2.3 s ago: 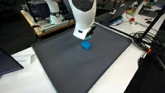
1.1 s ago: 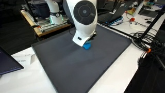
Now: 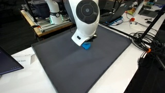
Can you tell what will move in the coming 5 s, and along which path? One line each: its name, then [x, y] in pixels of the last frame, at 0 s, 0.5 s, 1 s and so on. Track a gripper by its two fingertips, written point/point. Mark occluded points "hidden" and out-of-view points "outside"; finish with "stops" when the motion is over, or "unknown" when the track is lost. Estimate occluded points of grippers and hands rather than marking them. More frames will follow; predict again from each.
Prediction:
gripper: [83, 40]/[88, 40] [83, 41]/[88, 41] [82, 41]/[88, 42] [83, 40]/[88, 41] [83, 41]/[88, 42] [83, 41]/[88, 43] [83, 42]/[88, 43] [83, 41]/[88, 43] [83, 40]/[88, 42] [83, 39]/[87, 41] [82, 38]/[87, 39]

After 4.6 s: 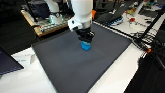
blue dough lump: [86, 46] [86, 46] [85, 49] stops
teal bulb-shaped tool: [86, 42] [86, 43] [85, 45] [84, 46] [86, 44] [86, 42] [85, 39] [84, 37] [82, 35] [84, 33] [87, 34]
gripper: [82, 38]/[87, 40] [82, 38]/[87, 39] [81, 39]/[86, 39] [79, 40]/[84, 40] [78, 39]/[84, 39] [80, 37]/[85, 36] [78, 34]/[83, 33] [77, 35]/[82, 33] [75, 27]/[82, 25] [79, 23]/[86, 22] [82, 22]/[89, 22]

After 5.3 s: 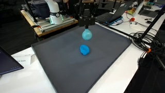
teal bulb-shaped tool: [87, 34] [91, 36] [92, 39] [92, 41] [91, 44] [91, 46] [91, 47] [91, 49] [92, 49] [91, 50] [91, 52]
gripper: [83, 23]/[90, 22] [89, 25]/[95, 25] [92, 28]/[98, 29] [94, 30]/[98, 32] [95, 33]/[99, 35] [95, 35]/[98, 38] [95, 37]/[98, 39] [96, 39]/[99, 41] [95, 40]/[99, 41] [94, 41]/[98, 41] [92, 44]/[96, 43]

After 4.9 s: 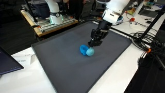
teal bulb-shaped tool: [90, 51] [91, 53] [91, 54] [91, 55] [90, 53] [89, 52] [88, 52] [87, 53] stops
gripper: [92, 43]/[96, 43] [91, 45]/[96, 45] [89, 47]/[94, 46] [89, 49]/[94, 47] [86, 47]/[92, 45] [86, 47]/[91, 45] [84, 48]/[90, 45] [82, 49]/[87, 46] [81, 49]/[86, 47] [80, 51]/[85, 48] [79, 51]/[84, 48]

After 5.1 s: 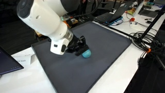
teal bulb-shaped tool: [86, 53] [85, 52] [83, 52] [83, 45] [83, 40] [82, 39] [83, 38] [84, 36] [85, 35] [86, 33] [86, 30]
gripper: [78, 52]/[83, 48] [77, 53]/[81, 50] [73, 49]/[78, 46] [73, 41]/[78, 37] [76, 35]/[81, 32] [77, 32]/[83, 29] [79, 29]/[85, 28] [83, 26]/[88, 26] [84, 25]/[89, 25] [86, 22]/[91, 22] [85, 21]/[90, 20]

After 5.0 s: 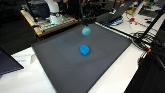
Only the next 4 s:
teal bulb-shaped tool: [86, 30] [82, 36] [81, 39] [81, 40] [82, 41] [83, 43] [83, 43] [83, 44] [83, 45]
gripper: [85, 21]/[90, 20] [79, 29]/[85, 28] [76, 33]/[82, 33] [77, 36]/[82, 35] [77, 36]/[82, 35] [78, 38]/[83, 38] [78, 40]/[84, 39] [79, 41]/[84, 41] [79, 43]/[84, 43]

